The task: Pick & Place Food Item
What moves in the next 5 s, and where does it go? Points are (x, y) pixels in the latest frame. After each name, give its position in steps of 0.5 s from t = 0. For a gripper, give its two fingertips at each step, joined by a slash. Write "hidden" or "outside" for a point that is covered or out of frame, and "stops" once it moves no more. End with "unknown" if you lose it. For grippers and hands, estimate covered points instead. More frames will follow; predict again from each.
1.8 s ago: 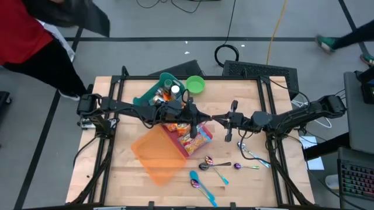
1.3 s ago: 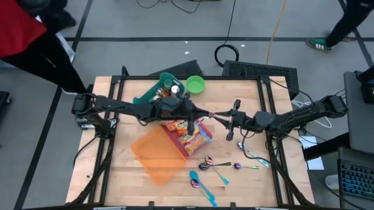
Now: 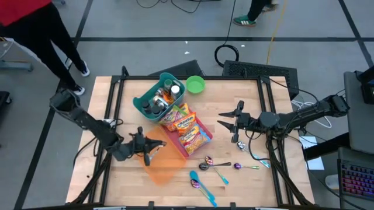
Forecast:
silver spoon with patterned handle: (253, 155) (253, 155) (253, 155) (253, 155) (253, 155) (253, 155) (254, 153) (254, 152) (233, 145) (214, 132) (211, 113)
robot's left gripper: (162, 143)/(162, 143) (160, 139)/(160, 139) (161, 134)/(162, 137) (165, 130)/(166, 137) (166, 123)/(167, 131) (166, 123)/(167, 130) (165, 118)/(167, 125) (165, 117)/(167, 124) (165, 115)/(167, 122) (173, 109)/(175, 117) (199, 103)/(204, 115)
robot's right gripper: (217, 120)/(219, 114) (217, 120)/(219, 115) (217, 120)/(219, 115) (219, 128)/(219, 122) (219, 141)/(218, 133) (243, 153)/(246, 146) (248, 151)/(250, 146) (249, 148)/(249, 147) (232, 144)/(232, 143) (214, 140)/(214, 140) (214, 108)/(214, 108)

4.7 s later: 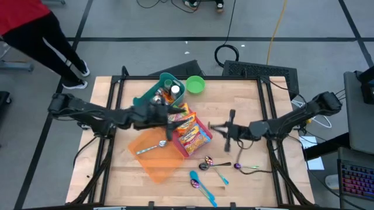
silver spoon with patterned handle: (209, 126) (212, 104) (210, 107) (197, 116) (183, 125) (170, 134) (161, 140) (153, 146) (147, 151) (154, 153) (155, 153)
robot's left gripper: (186, 110)/(188, 120) (205, 99)/(211, 112) (208, 97)/(213, 108) (210, 100)/(211, 103) (200, 97)/(200, 98) (170, 125)/(170, 126) (148, 141)/(148, 141) (151, 138)/(151, 140) (151, 132)/(151, 139) (154, 132)/(154, 140) (172, 133)/(172, 141)
robot's right gripper: (210, 128)/(210, 128) (214, 103)/(215, 103) (212, 105)/(212, 105) (212, 106)/(212, 106) (211, 111)/(214, 108) (218, 114)/(222, 109) (219, 112)/(223, 107) (219, 113)/(223, 108) (219, 113)/(223, 108) (219, 113)/(223, 108) (223, 139)/(224, 132)

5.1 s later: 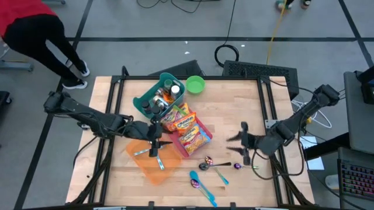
small iridescent purple spoon: (245, 167) (245, 167) (245, 167) (245, 166) (229, 153) (212, 139) (195, 111) (195, 112) (195, 112) (189, 111) (179, 110)
robot's left gripper: (174, 134)/(173, 142) (176, 122)/(177, 130) (177, 119)/(178, 127) (177, 119)/(178, 127) (177, 119)/(178, 127) (177, 112)/(180, 122) (179, 105)/(183, 118) (191, 107)/(195, 120) (192, 107)/(195, 114) (192, 108)/(192, 108) (168, 117)/(168, 118)
robot's right gripper: (226, 146)/(226, 140) (241, 166)/(241, 160) (244, 168)/(244, 162) (247, 166)/(247, 166) (239, 164)/(239, 164) (212, 139)/(212, 139) (196, 111)/(196, 111) (196, 112)/(196, 112) (196, 112)/(196, 112) (195, 113)/(196, 112) (206, 115)/(211, 109)

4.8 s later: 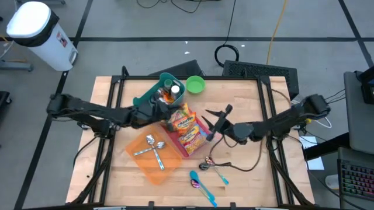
small iridescent purple spoon: (179, 110) hidden (142, 147) stops
black spoon: (214, 166) (214, 166) (214, 166) (214, 166) (214, 166) (214, 166) (214, 166) (214, 166) (213, 163) (214, 160) (212, 142)
robot's left gripper: (181, 106)/(181, 106) (149, 129)/(149, 129) (140, 133)/(140, 134) (140, 134)/(140, 135) (140, 128)/(142, 133) (146, 127)/(149, 135) (154, 128)/(156, 136) (161, 126)/(164, 134) (163, 125)/(165, 133) (163, 124)/(166, 132) (176, 116)/(179, 124)
robot's right gripper: (201, 115)/(205, 110) (211, 112)/(216, 105) (210, 112)/(214, 106) (209, 112)/(214, 106) (209, 112)/(214, 106) (206, 123)/(208, 115) (214, 161)/(213, 152) (217, 167)/(216, 160) (219, 162)/(219, 161) (218, 163)/(218, 163) (209, 136)/(209, 136)

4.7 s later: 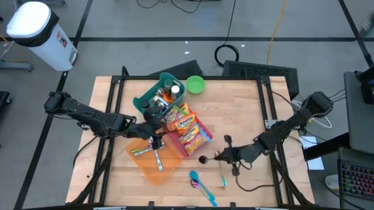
black spoon: (214, 159) (210, 131) (206, 114) (205, 115) (204, 116) (202, 117) (184, 121) (171, 136) (161, 150) stops
robot's left gripper: (166, 124)/(169, 132) (178, 109)/(181, 117) (189, 105)/(193, 116) (190, 102)/(196, 113) (194, 108)/(195, 111) (194, 109)/(194, 110) (181, 112)/(181, 112) (159, 138)/(159, 138) (155, 142)/(155, 142) (158, 139)/(159, 141) (158, 131)/(162, 137)
robot's right gripper: (215, 160)/(215, 159) (208, 123)/(208, 122) (206, 113)/(206, 113) (205, 114)/(205, 114) (204, 116)/(204, 116) (201, 119)/(201, 119) (205, 118)/(208, 115) stops

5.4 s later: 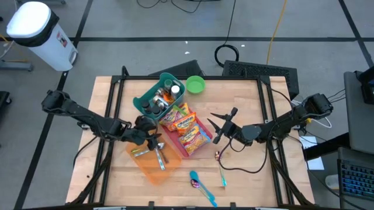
metal spoon with teal handle: (221, 169) (221, 169) (221, 169) (221, 169) (221, 169) (221, 169) (214, 154) (205, 139) (200, 130) stops
robot's left gripper: (158, 128)/(162, 134) (160, 122)/(164, 129) (161, 122)/(165, 128) (162, 121)/(166, 128) (162, 121)/(166, 128) (162, 121)/(166, 128) (168, 119)/(172, 126) (180, 113)/(182, 123) (198, 118)/(201, 133) (200, 120)/(202, 132) (201, 123)/(202, 126)
robot's right gripper: (207, 118)/(210, 114) (205, 130)/(207, 125) (218, 149)/(218, 145) (221, 153)/(222, 149) (219, 159)/(219, 154) (218, 157)/(218, 157) (216, 148)/(216, 148) (202, 128)/(202, 128) (200, 124)/(200, 124) stops

